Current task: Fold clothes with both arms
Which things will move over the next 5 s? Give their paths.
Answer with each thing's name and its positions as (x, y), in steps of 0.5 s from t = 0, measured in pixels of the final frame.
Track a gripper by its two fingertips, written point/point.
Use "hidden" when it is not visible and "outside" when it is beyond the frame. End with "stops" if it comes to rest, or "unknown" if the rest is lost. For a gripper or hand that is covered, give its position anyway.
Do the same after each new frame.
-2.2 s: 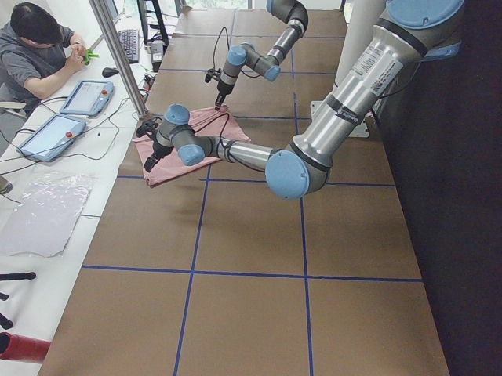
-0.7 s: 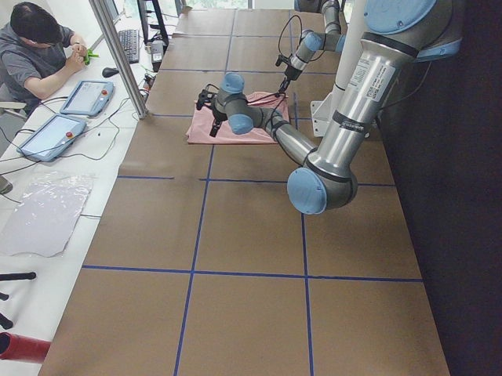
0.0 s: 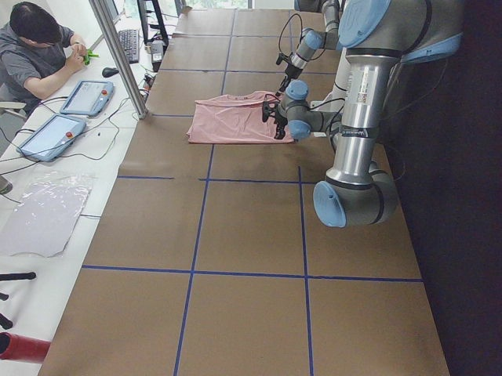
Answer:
pink shirt: (238, 120) (238, 120) (238, 120) (238, 120) (238, 120) (247, 117) (258, 113) (257, 115) (256, 118) stops
robot's left gripper: (276, 139)/(276, 123) (291, 141)/(290, 132) (292, 143)/(291, 135) (291, 143)/(291, 135) (291, 140)/(291, 138) (293, 129)/(293, 129) (305, 97)/(305, 97) (298, 96)/(298, 96) (274, 105)/(274, 105) (242, 122)/(243, 118) (208, 135)/(214, 123)
robot's right gripper: (277, 97)/(277, 96) (277, 97)/(277, 96) (277, 97)/(277, 96) (277, 97)/(277, 96) (277, 97)/(277, 96) (277, 95)/(278, 94) (288, 75)/(288, 75) (285, 76)/(285, 76) (261, 83)/(261, 83) (234, 96)/(236, 93) (208, 94)/(212, 84)

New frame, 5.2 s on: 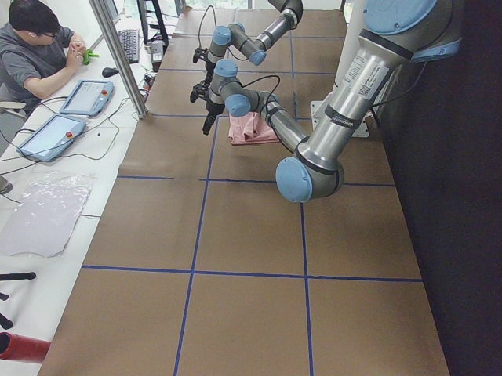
robot's left gripper: (206, 134)/(213, 121) (207, 132)/(214, 119) (206, 133)/(216, 120) (185, 154)/(201, 142) (179, 204)/(198, 188) (194, 266)/(208, 242) (214, 278)/(224, 250) (221, 282)/(230, 254) (217, 279)/(227, 251) stops
robot's right gripper: (206, 92)/(210, 82) (208, 87)/(212, 77) (215, 61)/(216, 52) (225, 25)/(222, 17) (245, 9)/(242, 1) (260, 7)/(259, 1) (258, 5)/outside stops

